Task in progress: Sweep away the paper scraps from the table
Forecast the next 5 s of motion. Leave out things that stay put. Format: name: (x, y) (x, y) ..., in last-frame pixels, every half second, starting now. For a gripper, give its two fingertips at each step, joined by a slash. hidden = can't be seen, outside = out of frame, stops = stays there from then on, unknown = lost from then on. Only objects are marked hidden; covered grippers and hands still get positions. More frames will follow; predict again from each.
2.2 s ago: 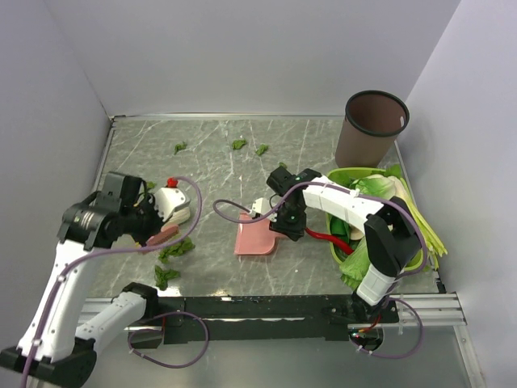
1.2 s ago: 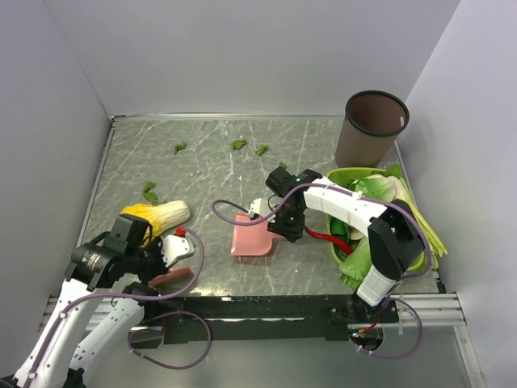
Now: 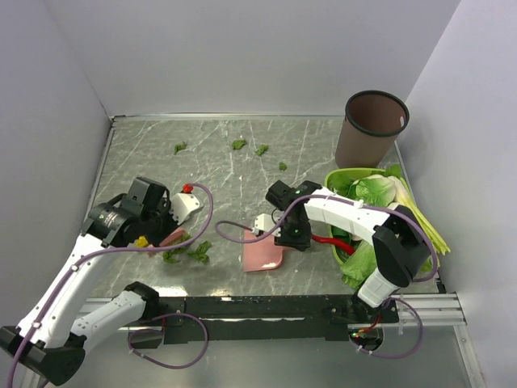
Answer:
pink hand brush: (166, 238) (157, 242) (170, 245) (193, 247) (211, 235) (193, 199) (153, 172) (149, 176) (191, 176) (222, 187) (232, 186)
pink dustpan: (265, 250) (256, 253) (245, 260) (238, 261) (239, 246) (239, 224) (239, 215) (244, 214) (250, 217) (247, 214) (251, 216)
large green paper scrap: (196, 251) (196, 251) (200, 250) (222, 254) (244, 245) (244, 225) (243, 217) (247, 216) (252, 220) stops
large green paper scrap: (174, 251) (174, 251) (184, 253) (210, 258) (231, 249) (232, 227) (233, 216) (237, 215) (242, 217) stops
green paper scrap: hidden hidden (150, 192) hidden hidden hidden (150, 192) (160, 190) (195, 189) (228, 203) (239, 209)
robot's left gripper: (168, 233)/(169, 234) (164, 229)/(165, 230) (171, 238)/(172, 239) (203, 235)/(204, 236) (212, 221)/(213, 222) (196, 185)/(197, 186) (143, 159)/(144, 159) (151, 168)/(152, 169) (194, 165)/(195, 166) (224, 172)/(225, 173) (229, 172)/(230, 173)
robot's right gripper: (301, 250)/(301, 243) (292, 253)/(293, 246) (285, 262)/(285, 255) (272, 264)/(274, 258) (280, 252)/(282, 246) (275, 236)/(277, 231) (273, 225)/(276, 219) (281, 229)/(283, 223) (285, 231)/(287, 225) (282, 229)/(285, 224) (288, 231)/(290, 225)

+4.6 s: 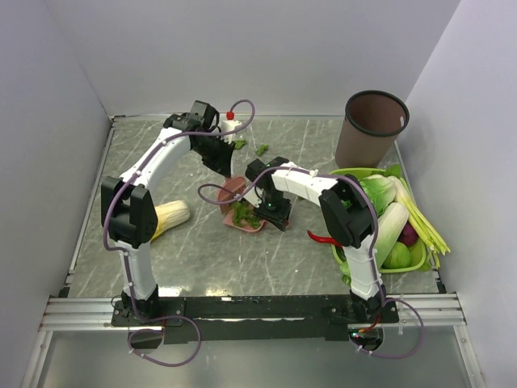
pink hand brush: (231, 191) (226, 181) (203, 161) (207, 175) (212, 188) (218, 189) (221, 190) (229, 194) (238, 186) (245, 165) (207, 127)
pink dustpan: (246, 213) (252, 216) (253, 215) (256, 215) (259, 215) (259, 215) (259, 215) (256, 213) (251, 210) (250, 200) (257, 172)
large green paper scrap: (250, 217) (254, 220) (256, 219) (261, 218) (265, 218) (265, 218) (265, 218) (260, 216) (256, 213) (254, 203) (260, 175)
large green paper scrap: (242, 215) (245, 216) (246, 215) (249, 215) (251, 214) (252, 215) (252, 215) (249, 213) (247, 210) (245, 198) (252, 170)
green paper scrap: (238, 208) (238, 208) (233, 204) (234, 205) (235, 206) (238, 206) (240, 207) (241, 205) (237, 209) (235, 199) (242, 172)
robot's left gripper: (229, 176)/(230, 176) (231, 172)/(232, 172) (199, 149)/(200, 149) (202, 169)/(203, 169) (207, 174)/(208, 174) (211, 173)/(212, 173) (216, 174)/(217, 174) (224, 176)/(224, 176) (231, 165)/(232, 165) (233, 150)/(234, 150) (194, 112)/(195, 112)
robot's right gripper: (283, 230)/(285, 224) (290, 232)/(292, 226) (290, 231)/(293, 225) (295, 235)/(299, 224) (296, 237)/(303, 224) (288, 229)/(292, 220) (289, 227)/(291, 222) (284, 225)/(287, 220) (281, 225)/(283, 220) (279, 214)/(281, 209) (286, 196)/(289, 191)

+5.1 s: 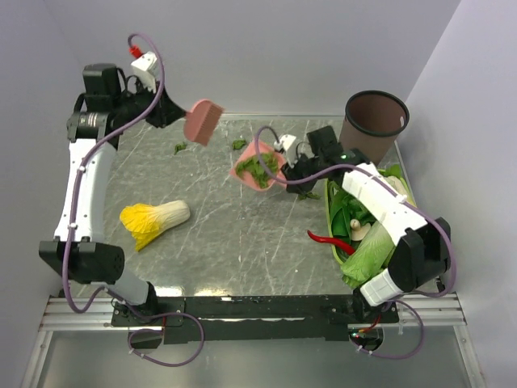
pink hand brush: (200, 120) (196, 152) (206, 165) (210, 168) (212, 171) (215, 172) (216, 171) (247, 156) (287, 161) (298, 181) (245, 162)
pink dustpan: (258, 167) (292, 124) (374, 86) (407, 80) (417, 82) (418, 88) (415, 94) (421, 64) (344, 97) (336, 110) (330, 116)
large green paper scrap: (262, 171) (297, 127) (376, 89) (386, 87) (385, 96) (374, 112) (369, 123) hidden hidden hidden hidden
large green paper scrap: (254, 165) (288, 121) (370, 82) hidden hidden (382, 105) (367, 119) hidden hidden hidden hidden
green paper scrap: (243, 167) (277, 121) (361, 78) hidden hidden hidden hidden hidden hidden hidden hidden
green paper scrap: (308, 195) (308, 195) (308, 195) (308, 195) (308, 195) (308, 195) (308, 195) (308, 195) (308, 195) hidden (252, 194)
robot's left gripper: (186, 112)/(187, 112) (185, 142)/(186, 143) (192, 155)/(193, 156) (196, 156)/(197, 157) (199, 160)/(199, 161) (200, 161)/(201, 161) (202, 159)/(203, 159) (229, 145)/(229, 145) (272, 150)/(273, 149) (285, 170)/(285, 170) (231, 155)/(232, 155)
robot's right gripper: (288, 190)/(291, 184) (315, 156)/(320, 152) (379, 125)/(387, 123) (415, 122)/(424, 119) (433, 118)/(440, 112) (429, 127)/(435, 121) (429, 131)/(435, 125) (431, 108)/(441, 104) (362, 135)/(370, 131) (357, 147)/(364, 143) (351, 149)/(358, 145)

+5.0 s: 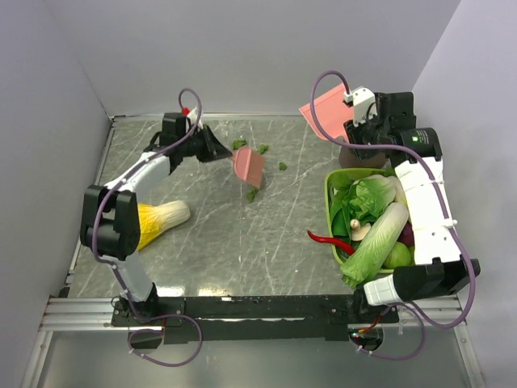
pink hand brush: (246, 164) (241, 106) hidden hidden hidden hidden hidden hidden (177, 149) (203, 163) hidden
pink dustpan: (330, 115) (315, 144) (345, 136) (343, 133) (342, 131) (340, 131) (337, 131) (332, 129) (327, 130) stops
green paper scrap: hidden (180, 147) (180, 147) (180, 147) hidden hidden (180, 147) (180, 147) hidden hidden (247, 190)
green paper scrap: (262, 150) (262, 150) (262, 150) hidden (258, 215) (256, 215) stops
small green paper scrap: (283, 166) (283, 166) (283, 166) (283, 166) (283, 166) hidden hidden (265, 213) stops
green paper scrap: (252, 194) (249, 189) (249, 189) (249, 189) (234, 202) (233, 203) (232, 205) (229, 211) stops
robot's left gripper: (231, 155)/(232, 155) (233, 100)/(234, 101) (253, 117)/(254, 119) (262, 152)/(262, 153) (246, 172)/(246, 173) (276, 155)/(276, 157) (245, 196)/(245, 198) (191, 107)/(193, 109) (174, 129)/(175, 130) (224, 158)/(225, 159) (227, 126)/(228, 127)
robot's right gripper: (351, 149)/(358, 145) (339, 177)/(346, 173) (362, 171)/(370, 168) (361, 168)/(368, 165) (358, 166)/(365, 164) (356, 166)/(364, 164) (353, 169)/(361, 167) (347, 163)/(354, 160) (342, 164)/(349, 161) stops

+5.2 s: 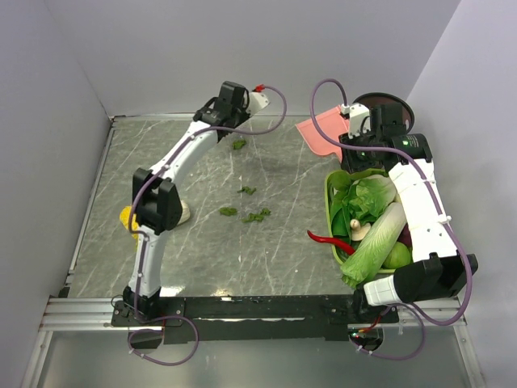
pink hand brush: hidden hidden (221, 179) (197, 188) (205, 189) (222, 194) (217, 173) (216, 160) (232, 173) (253, 191) (231, 176)
pink dustpan: (326, 133) (322, 133) (313, 133) (287, 194) (291, 217) (286, 222) (276, 213) (278, 210) (282, 207) (285, 203) (286, 203)
green paper scrap: (247, 190) (247, 190) (247, 190) (247, 190) (247, 190) (245, 189) (256, 186) (262, 184) (269, 192) (277, 201) (277, 204)
green paper scrap: (239, 144) (237, 157) (233, 192) (233, 193) (233, 193) (240, 196) (252, 190) (257, 188) (265, 196) (275, 206) (268, 196)
green paper scrap: (253, 217) (253, 217) (253, 217) (253, 217) (253, 217) (254, 217) (271, 219) (279, 219) (282, 215) (285, 211) (285, 211)
small green paper scrap: (265, 213) (265, 213) (265, 213) (265, 213) (267, 213) (265, 213) (279, 213) (287, 213) (290, 210) (292, 205) (292, 205)
green paper scrap: (229, 211) (229, 211) (229, 211) (229, 211) (229, 211) (233, 212) (260, 220) (271, 221) (275, 217) (279, 211) (277, 209)
robot's left gripper: (230, 117)/(231, 118) (238, 140)/(238, 141) (223, 175)/(223, 177) (198, 177)/(199, 178) (204, 176)/(205, 177) (220, 180)/(221, 181) (222, 167)/(223, 167) (206, 144)/(207, 144) (232, 151)/(233, 152) (249, 175)/(249, 175) (210, 156)/(211, 156)
robot's right gripper: (342, 166)/(349, 163) (342, 169)/(349, 166) (336, 165)/(342, 161) (317, 204)/(320, 199) (318, 219)/(320, 213) (314, 225)/(316, 219) (301, 217)/(303, 212) (306, 219)/(309, 214) (314, 216)/(318, 211) stops

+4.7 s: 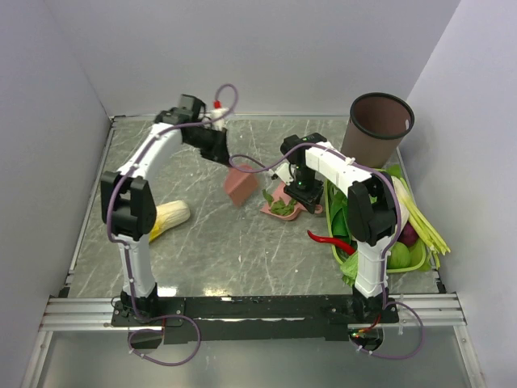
pink hand brush: (239, 182) (225, 171) (256, 190) (241, 181) (220, 174) (211, 179) (232, 188) (232, 180) (208, 168) (195, 161) (202, 164)
pink dustpan: (285, 203) (287, 204) (288, 204) (286, 204) (284, 204) (285, 202) (279, 202) (272, 205) (265, 189) (263, 163) (306, 121)
green paper scrap: (275, 205) (277, 203) hidden (273, 204) (268, 198) (266, 196) (271, 200) (274, 206) (269, 190) (270, 166) (307, 127)
green paper scrap: (268, 197) (268, 195) hidden (267, 206) (248, 197) (239, 192) (254, 201) (265, 211) (260, 197) (258, 176) (296, 133)
green paper scrap: (284, 210) (286, 211) (287, 212) (283, 207) (279, 205) (278, 204) (278, 208) (276, 214) (270, 200) (270, 176) (309, 137)
small green paper scrap: (292, 205) (292, 205) (294, 207) (290, 204) (287, 202) (287, 200) (285, 203) (281, 209) (276, 195) (276, 172) (316, 130)
green paper scrap: (277, 209) (278, 209) (282, 212) (275, 209) (271, 207) (271, 205) (271, 208) (270, 214) (265, 200) (264, 178) (302, 138)
robot's left gripper: (231, 165)/(232, 165) (213, 156)/(214, 156) (251, 170)/(252, 170) (232, 164)/(232, 164) (212, 158)/(213, 158) (199, 159)/(200, 159) (236, 173)/(237, 173) (219, 162)/(219, 162) (201, 150)/(202, 151) (190, 147)/(191, 148) (191, 151)/(192, 151)
robot's right gripper: (313, 212)/(316, 207) (315, 214)/(319, 209) (314, 214)/(318, 209) (313, 215)/(316, 210) (310, 214)/(314, 210) (313, 212)/(316, 207) (306, 211)/(309, 206) (301, 222)/(304, 217) (291, 210)/(295, 205) (293, 189)/(296, 184) (323, 155)/(329, 150)

